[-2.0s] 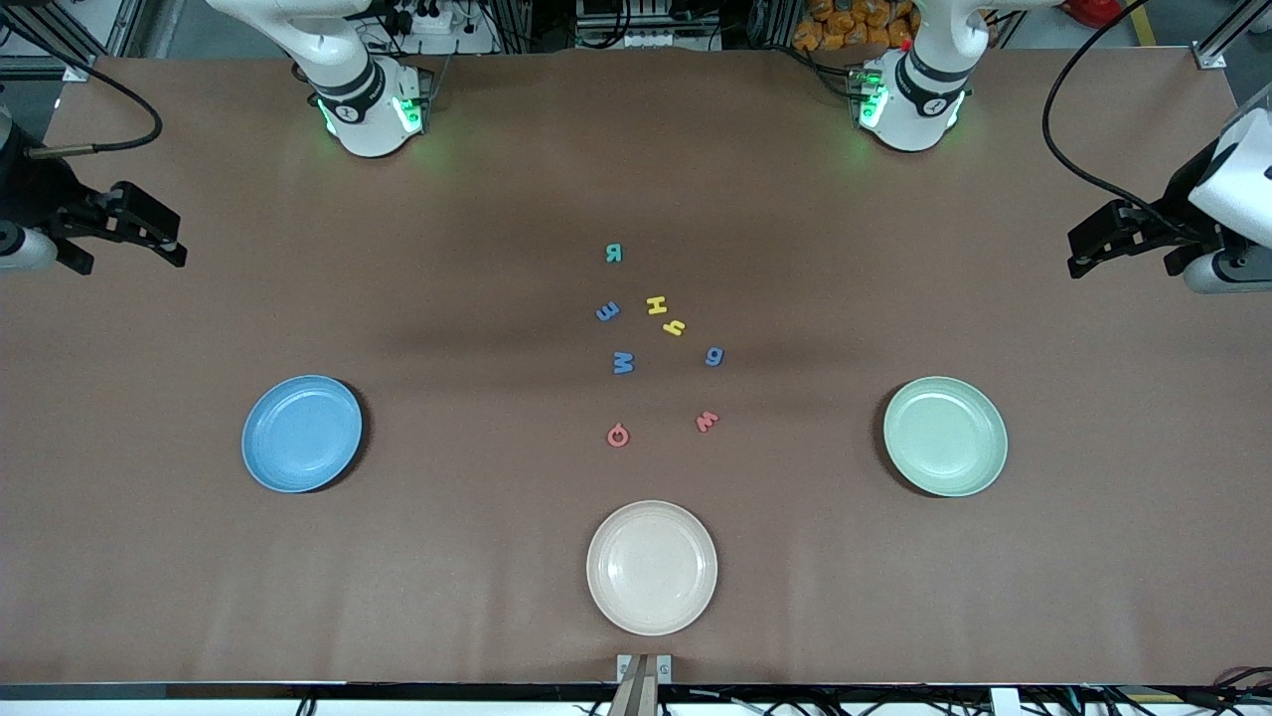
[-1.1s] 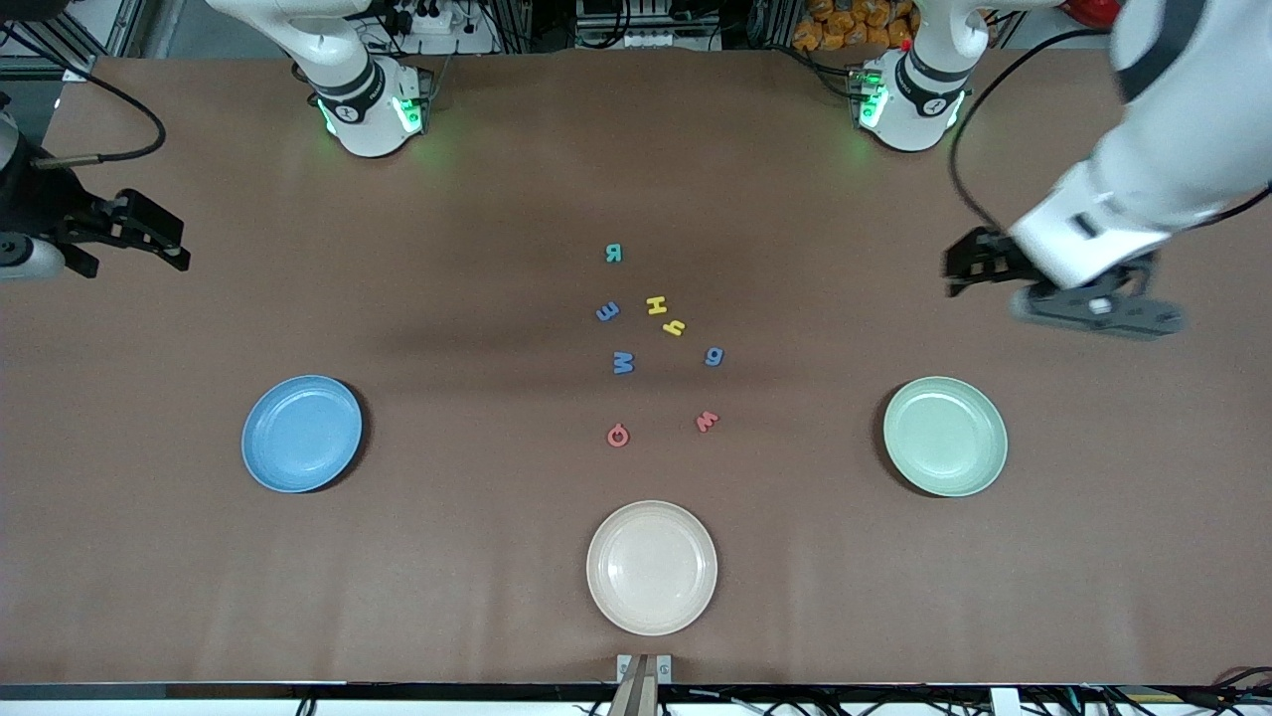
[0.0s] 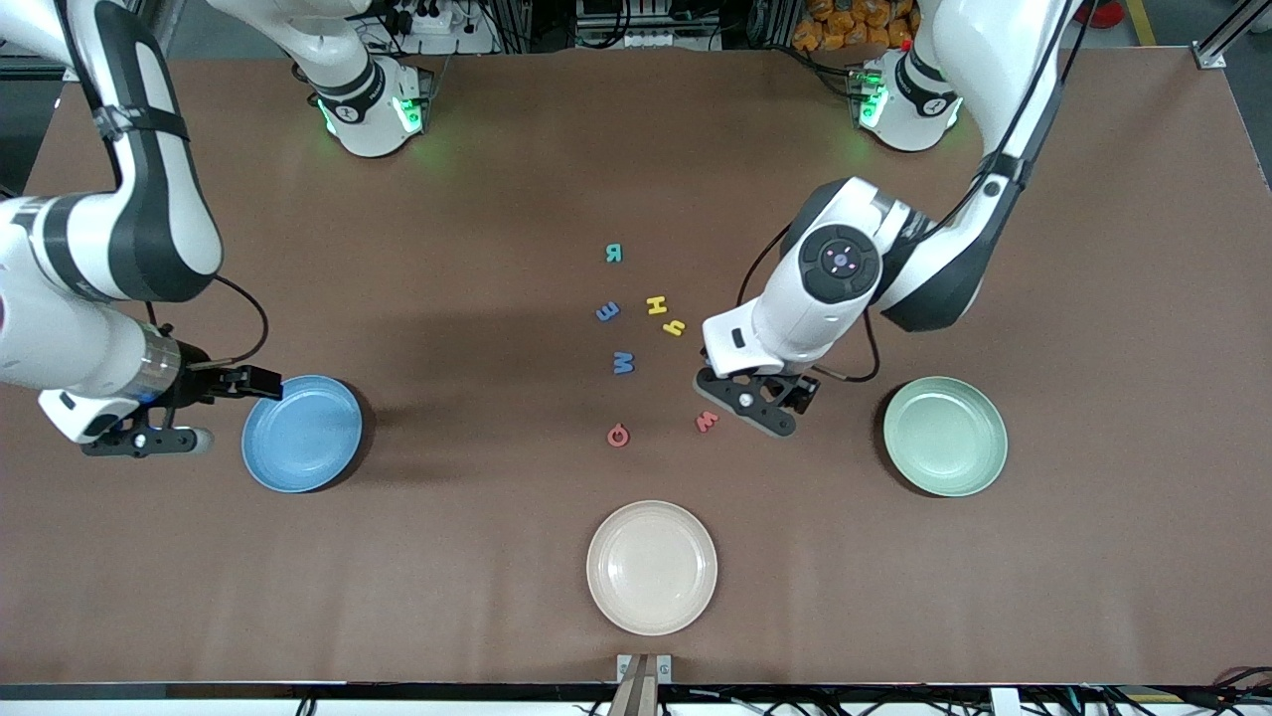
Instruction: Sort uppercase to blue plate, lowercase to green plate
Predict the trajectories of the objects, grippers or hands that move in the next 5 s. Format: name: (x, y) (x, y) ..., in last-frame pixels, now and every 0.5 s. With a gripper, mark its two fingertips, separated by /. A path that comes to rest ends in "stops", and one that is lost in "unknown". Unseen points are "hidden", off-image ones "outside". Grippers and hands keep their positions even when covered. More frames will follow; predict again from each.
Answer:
red letter w: (708, 420) (708, 420) (708, 420) (708, 420) hidden hidden hidden hidden hidden hidden (928, 424)
robot's left gripper: (720, 370)/(776, 402) (687, 401)/(734, 434) (691, 407)/(732, 442) (687, 404)/(726, 440) (691, 409)/(720, 436) (691, 409)/(716, 433) (701, 418)/(712, 428) (828, 435)/(843, 445) (924, 426)/(940, 433) (917, 416)/(957, 431) (816, 397)/(871, 415)
robot's right gripper: (213, 396)/(276, 393) (227, 397)/(290, 393) (237, 404)/(300, 398) (239, 405)/(300, 400) (244, 404)/(304, 400) (245, 404)/(306, 400) (250, 401)/(310, 397) (298, 399)/(357, 391) (436, 393)/(495, 390) (544, 430)/(597, 432) (586, 441)/(638, 444)

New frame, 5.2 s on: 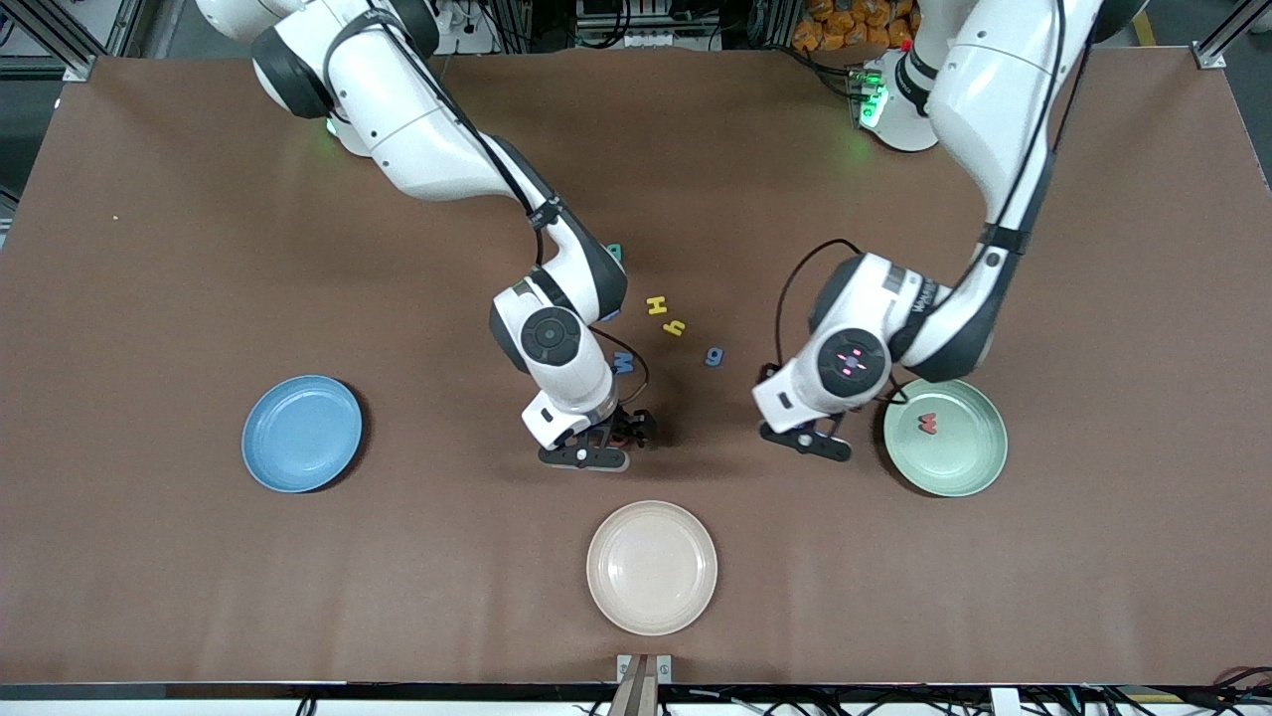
blue letter g: (713, 356) hidden hidden hidden hidden hidden hidden hidden hidden (950, 432) (950, 432)
robot's left gripper: (775, 385)/(830, 400) (707, 362)/(759, 374) (700, 350)/(749, 363) (698, 348)/(742, 360) (708, 352)/(732, 360) (730, 368)/(744, 372) (859, 406)/(875, 411) (946, 414)/(968, 422) (875, 400)/(929, 419) (741, 366)/(794, 357) (689, 345)/(729, 312)
robot's right gripper: (588, 440)/(640, 442) (589, 443)/(640, 442) (590, 442)/(641, 440) (593, 440)/(640, 438) (605, 442)/(626, 441) (566, 450)/(587, 450) (479, 448)/(500, 445) (372, 435)/(394, 429) (291, 441)/(312, 431) (278, 442)/(320, 419) (341, 431)/(394, 409)

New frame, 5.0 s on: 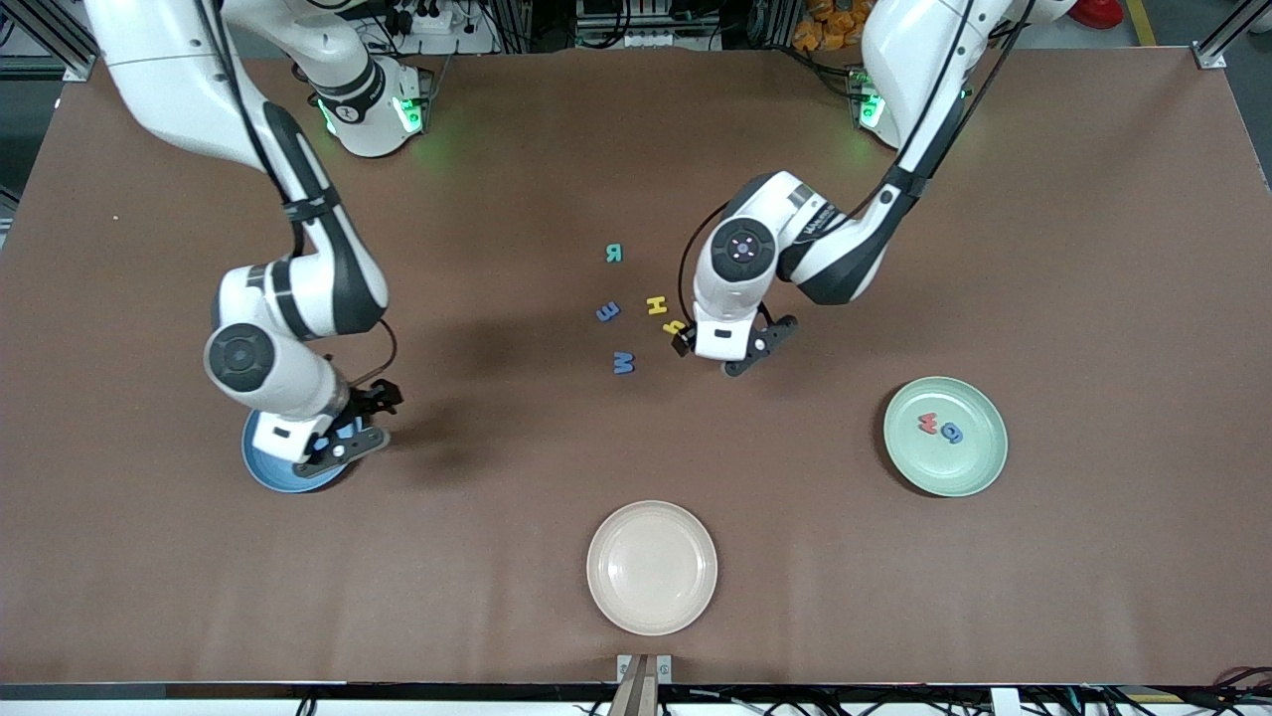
yellow lowercase letter: (674, 326) hidden hidden hidden hidden hidden hidden hidden hidden (920, 404) hidden
robot's left gripper: (690, 346)/(731, 313) (665, 341)/(696, 303) (659, 351)/(687, 313) (657, 350)/(684, 312) (660, 349)/(683, 318) (667, 342)/(676, 331) (723, 387)/(734, 378) (826, 411)/(840, 405) (917, 410)/(933, 410) (926, 411)/(942, 412) (895, 418)/(945, 422)
robot's right gripper: (338, 432)/(391, 410) (410, 403)/(463, 386) (467, 338)/(519, 325) (523, 279)/(574, 272) (556, 243)/(606, 237) (567, 231)/(616, 228) (575, 233)/(623, 233) (580, 238)/(627, 239) (583, 246)/(630, 247) stops

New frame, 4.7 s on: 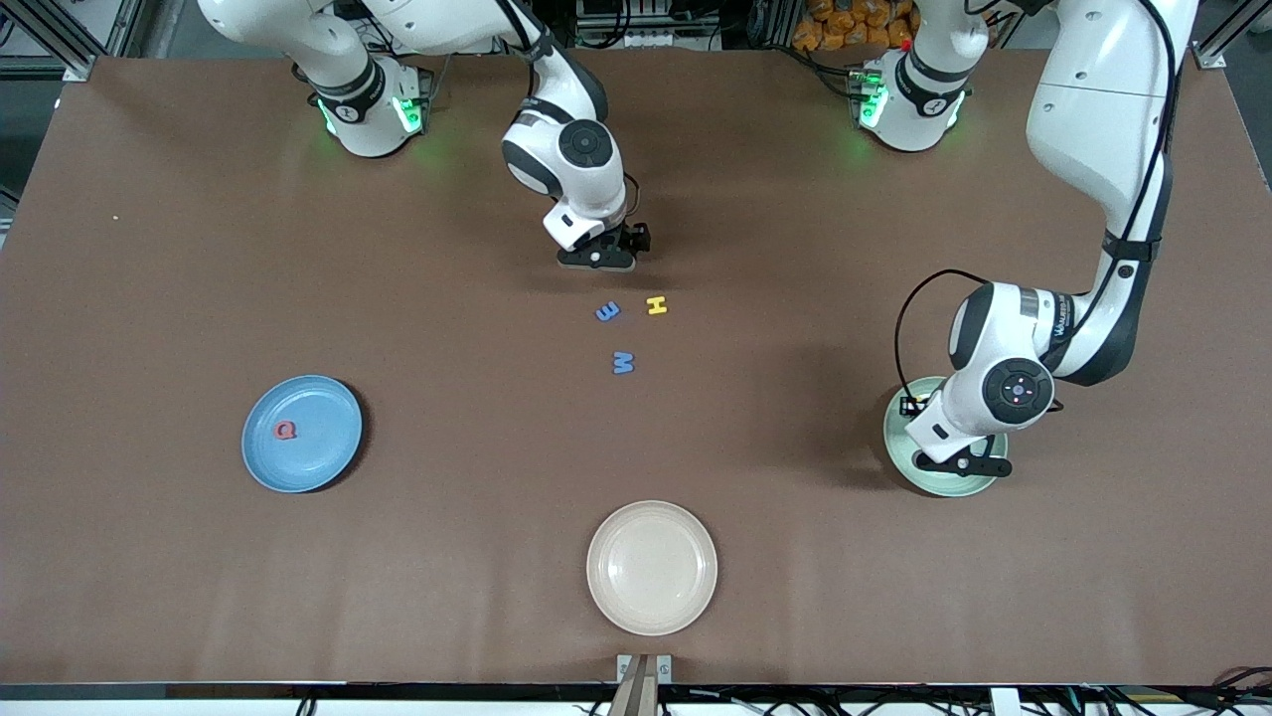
robot's left gripper: (919, 414)/(947, 415) (855, 406)/(912, 415) (777, 376)/(832, 386) (717, 352)/(771, 356) (617, 318)/(670, 324) (590, 308)/(635, 333) (592, 299)/(629, 331) (586, 290)/(620, 324) (590, 295)/(620, 325) (600, 311)/(609, 321) (670, 358)/(684, 367)
robot's right gripper: (586, 253)/(632, 255) (597, 254)/(626, 256) (601, 264)/(615, 265) (531, 307)/(546, 308) (412, 366)/(428, 365) (322, 396)/(339, 391) (279, 417)/(306, 407) (269, 420)/(323, 401) (292, 424)/(345, 406) (335, 429)/(389, 416) (363, 418)/(416, 411)

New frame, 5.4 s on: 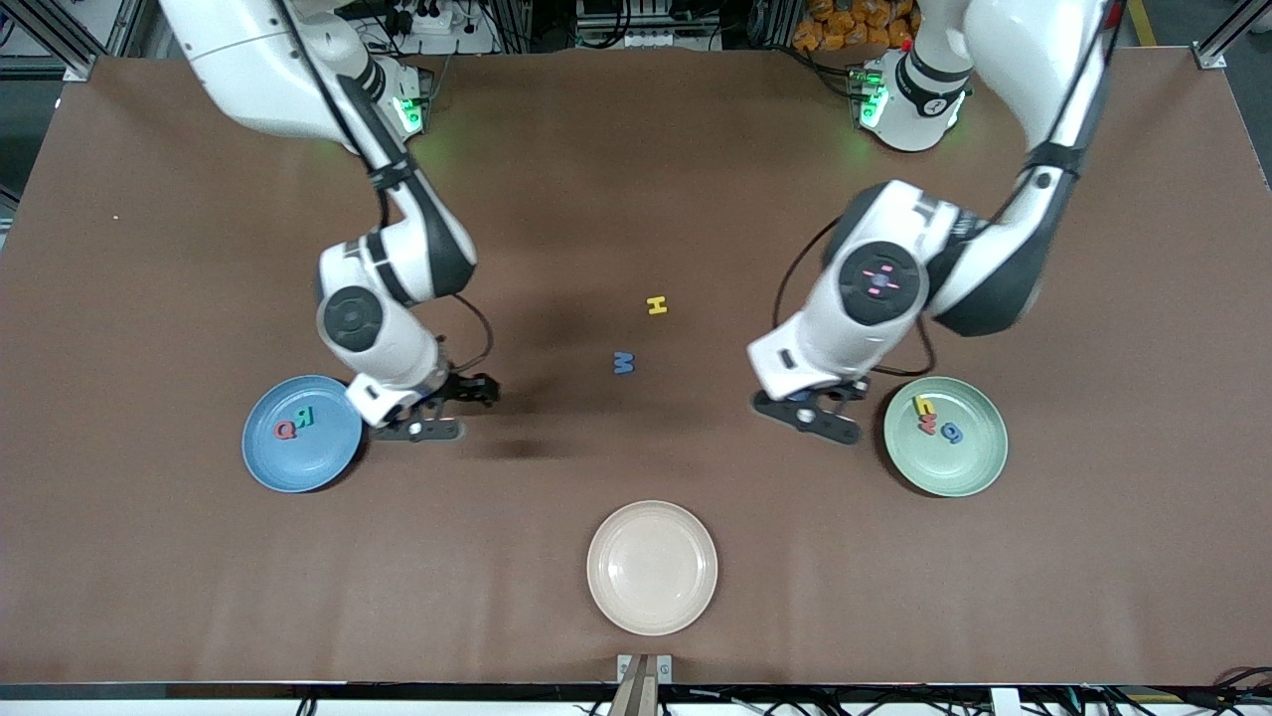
blue letter M: (622, 362) hidden hidden hidden hidden hidden hidden hidden (340, 442) hidden hidden
robot's left gripper: (790, 386)/(808, 392) (935, 408)/(953, 414) (958, 402)/(974, 406) (954, 418)/(1008, 429) (1035, 383)/(1109, 393) (1089, 304)/(1174, 314) (1091, 272)/(1179, 278) (1069, 257)/(1156, 260) (1070, 244)/(1157, 247) stops
robot's right gripper: (434, 403)/(487, 402) (573, 369)/(624, 369) (584, 368)/(634, 366) (588, 369)/(638, 367) (601, 370)/(631, 368) (603, 376)/(622, 375) (497, 400)/(517, 396) (360, 426)/(380, 416) (302, 443)/(323, 428) (324, 432)/(375, 405) (492, 372)/(544, 360)

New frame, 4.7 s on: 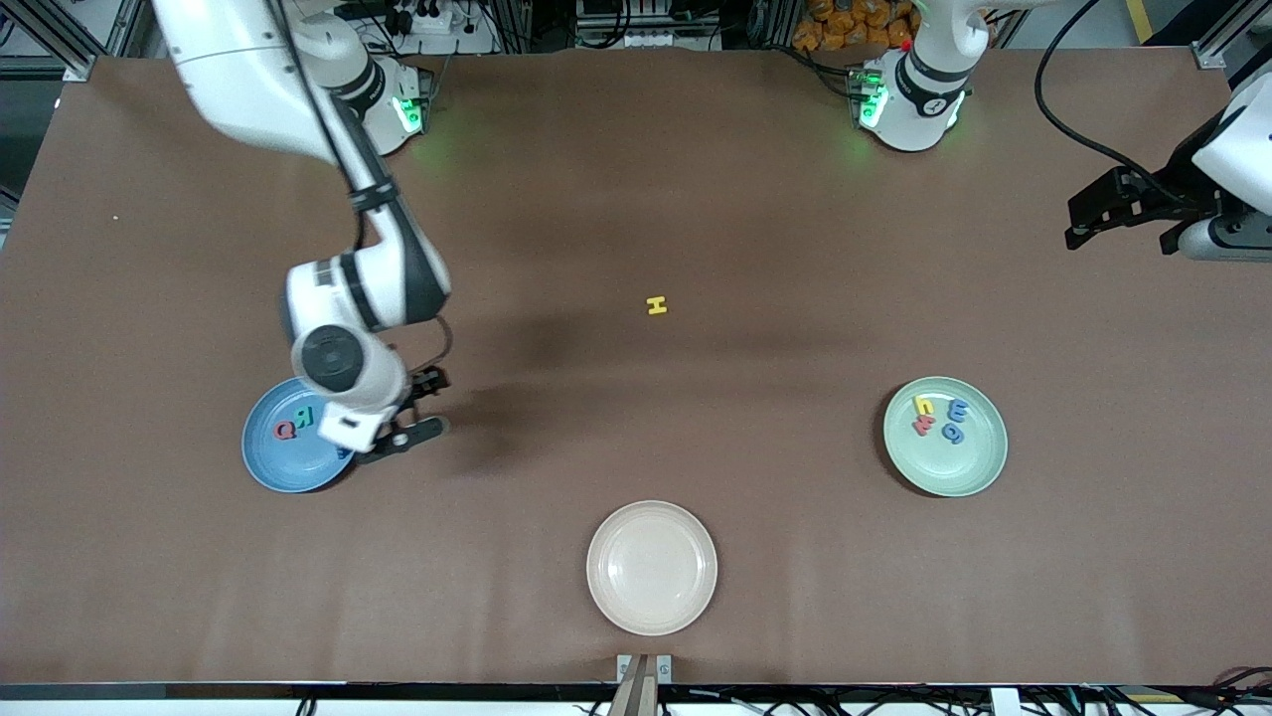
yellow letter H: (656, 304) (656, 304) hidden hidden hidden hidden hidden (594, 354) (445, 406) (330, 431) (291, 465)
robot's right gripper: (375, 413)/(428, 391) (554, 346)/(605, 335) (612, 315)/(661, 308) (631, 304)/(680, 300) (634, 304)/(681, 301) (643, 306)/(680, 303) (656, 306)/(674, 305) (589, 346)/(608, 344) (438, 399)/(457, 393) (318, 428)/(336, 418) (262, 445)/(303, 417)

